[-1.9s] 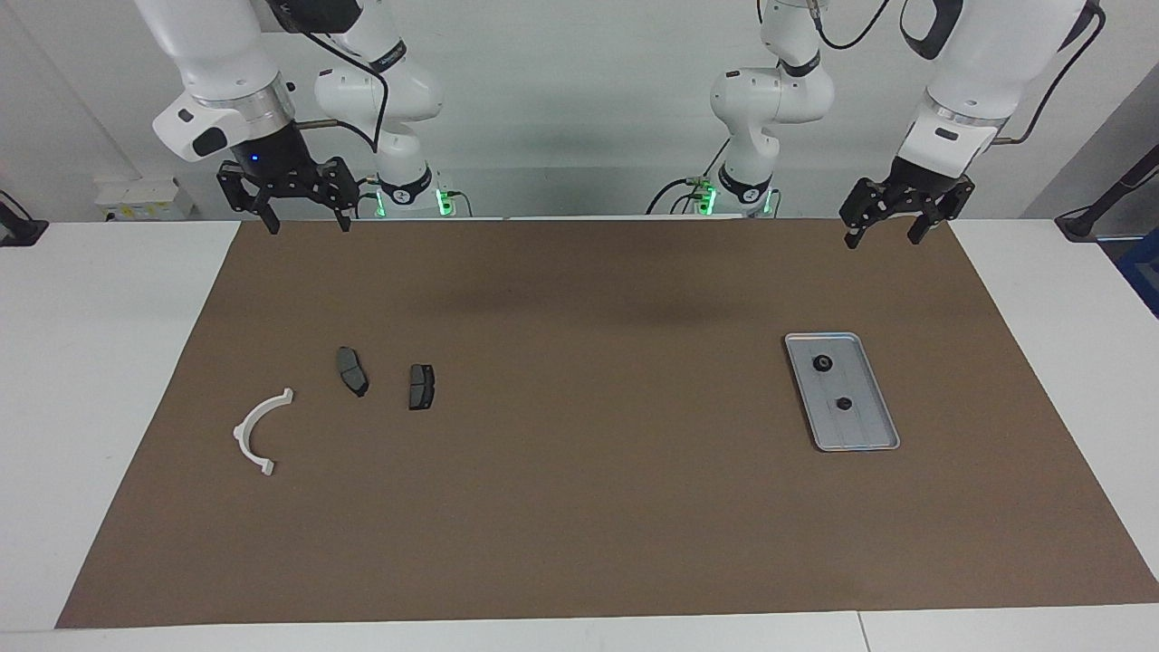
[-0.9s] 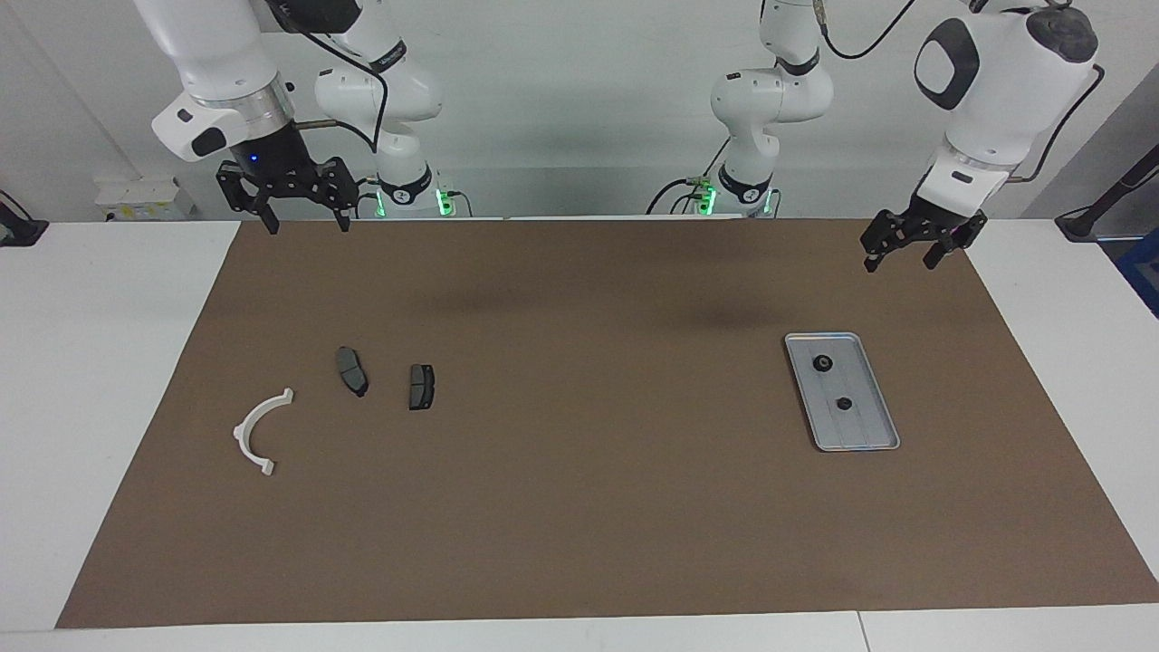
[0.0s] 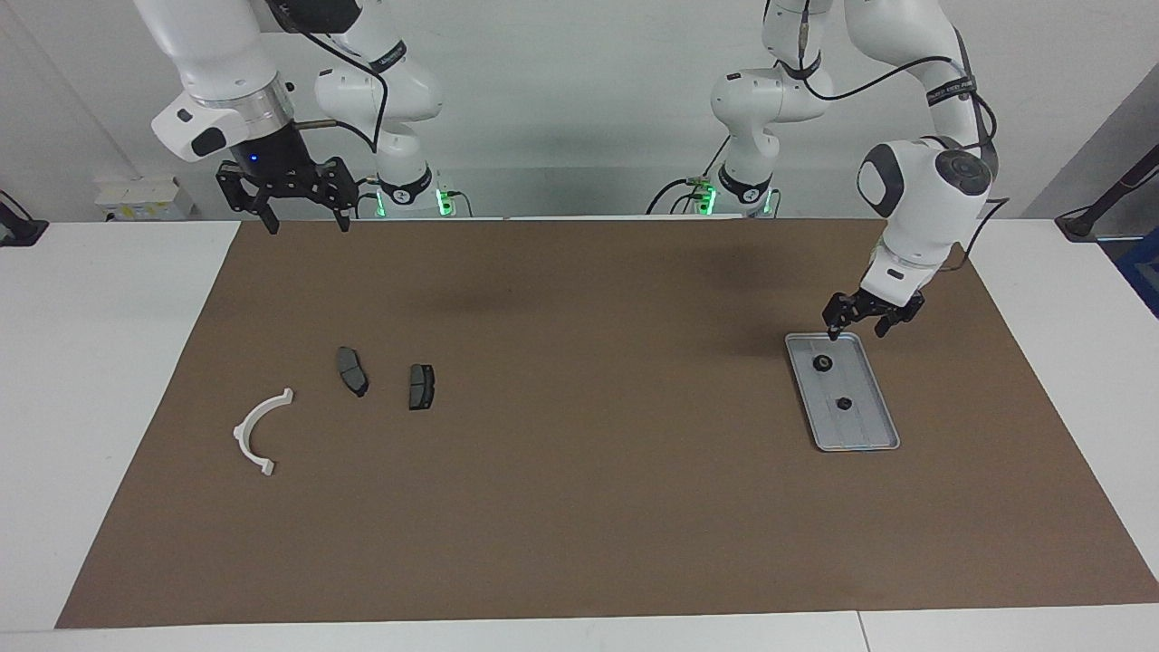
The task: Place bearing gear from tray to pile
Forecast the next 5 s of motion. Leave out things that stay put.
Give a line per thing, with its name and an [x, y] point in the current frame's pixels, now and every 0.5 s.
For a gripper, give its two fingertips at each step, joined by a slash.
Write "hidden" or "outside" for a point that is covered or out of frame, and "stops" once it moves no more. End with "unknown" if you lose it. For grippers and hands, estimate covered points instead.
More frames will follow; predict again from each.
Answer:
larger black bearing gear: [822, 362] [822, 362] [822, 362] [822, 362] [822, 362] [824, 362] [733, 353] [634, 370] [632, 381] stops
robot's left gripper: [835, 339]/[878, 335] [821, 347]/[863, 343] [809, 356]/[851, 352] [803, 363]/[844, 359] [809, 365]/[835, 362] [823, 364]/[840, 363] [730, 356]/[748, 352] [627, 374]/[644, 369] [627, 388]/[643, 383] [622, 387]/[638, 382] [614, 390]/[655, 378]
robot's right gripper: [277, 230]/[343, 228] [277, 230]/[343, 228] [273, 230]/[338, 228] [273, 230]/[338, 228] [275, 232]/[341, 231] [292, 273]/[353, 274] [315, 318]/[373, 318] [317, 323]/[376, 324] [319, 322]/[377, 322] stops

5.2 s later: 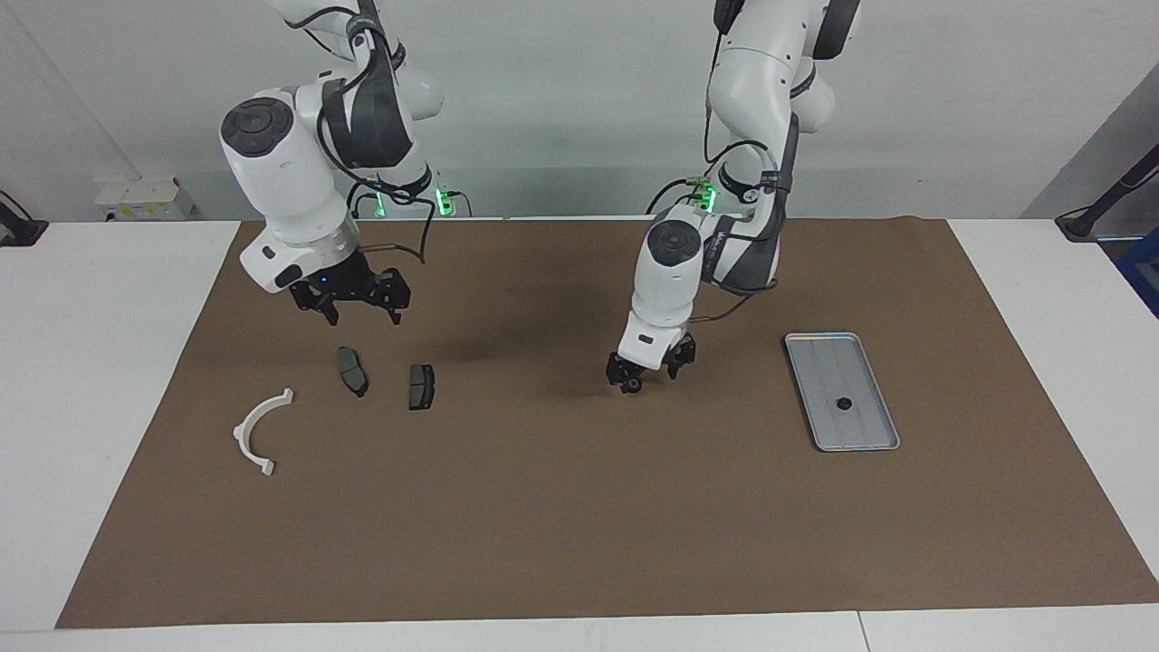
larger black bearing gear: [632, 384] [632, 384] [632, 384] [632, 384] [632, 384] [632, 384] [632, 384] [629, 386] [519, 408] [402, 440] [359, 462]
smaller black bearing gear: [844, 402] [844, 402] [844, 402] [844, 402] [844, 402] [844, 402] [844, 402] [863, 383] [783, 376] [648, 376] [627, 390]
robot's left gripper: [625, 392]/[669, 379] [812, 388]/[863, 380] [841, 395]/[890, 390] [844, 400]/[887, 395] [832, 404]/[874, 399] [831, 404]/[867, 400] [841, 407]/[853, 406] [865, 386]/[878, 385] [787, 377]/[800, 375] [638, 376]/[650, 373] [621, 395]/[632, 391]
robot's right gripper: [338, 321]/[395, 321] [446, 322]/[500, 328] [536, 329]/[584, 340] [590, 346]/[636, 360] [601, 370]/[646, 387] [614, 383]/[656, 398] [621, 388]/[646, 397] [624, 389]/[640, 396] [516, 413]/[535, 418] [395, 444]/[417, 443] [347, 474]/[368, 470]

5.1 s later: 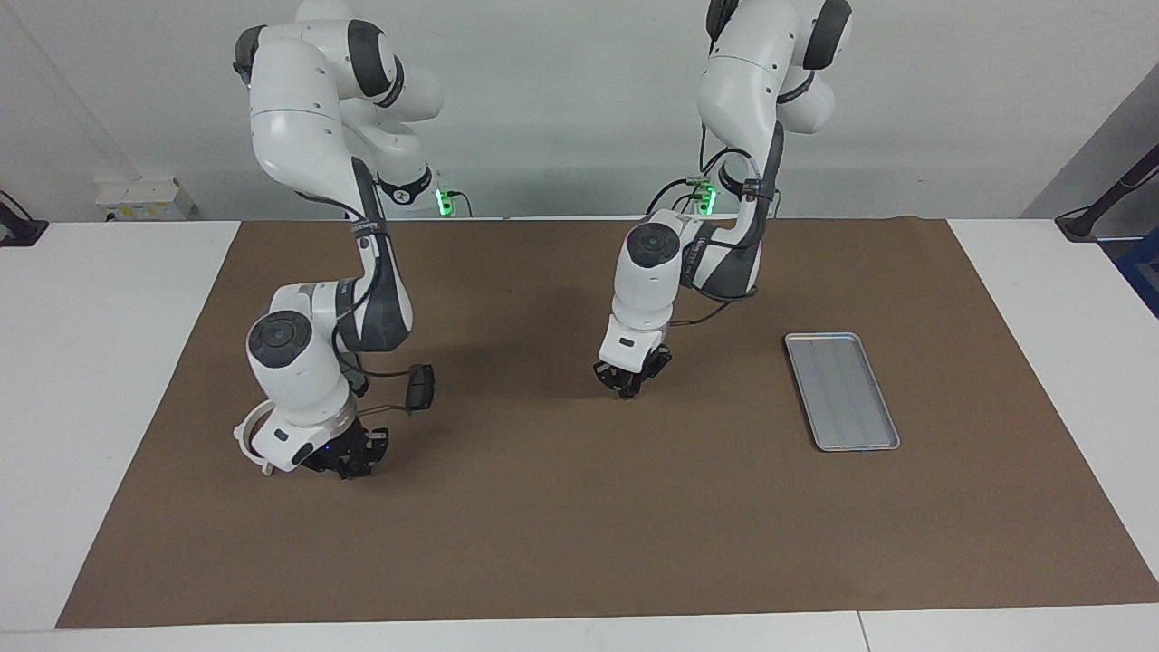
smaller black bearing gear: [627, 393] [627, 393] [627, 393] [627, 393] [627, 393] [627, 393] [627, 393] [628, 394] [630, 395] [609, 400] [524, 422]
robot's left gripper: [621, 396]/[633, 393] [620, 398]/[631, 394] [612, 393]/[649, 381] [723, 373]/[773, 358] [918, 284]/[977, 273] [915, 279]/[973, 269] [918, 276]/[976, 266] [914, 268]/[973, 257] [902, 241]/[961, 232] [884, 242]/[943, 233] [876, 234]/[934, 226]
robot's right gripper: [345, 475]/[366, 471] [344, 475]/[367, 471] [337, 459]/[393, 448] [470, 388]/[524, 397] [573, 355]/[620, 373] [602, 370]/[645, 391] [606, 375]/[649, 396] [609, 384]/[639, 399] [617, 396]/[631, 402] [612, 397]/[626, 404] [512, 414]/[529, 419]

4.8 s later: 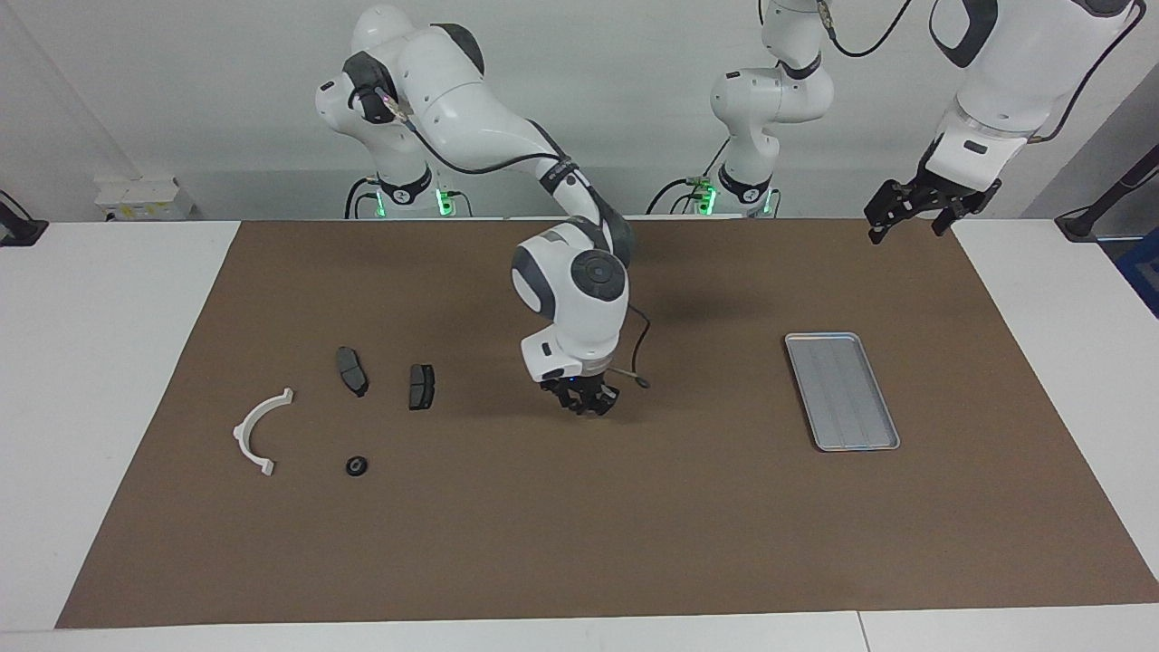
smaller black bearing gear: [583, 407] [459, 437] [408, 452] stops
robot's right gripper: [566, 407]/[581, 414] [444, 431]/[463, 433] [395, 462]/[413, 462] [392, 460]/[412, 459] [364, 429]/[420, 429] [351, 406]/[409, 406] [331, 405]/[390, 408] [323, 379]/[383, 382] [294, 230]/[358, 236] [303, 198]/[366, 201] [302, 204]/[364, 208]

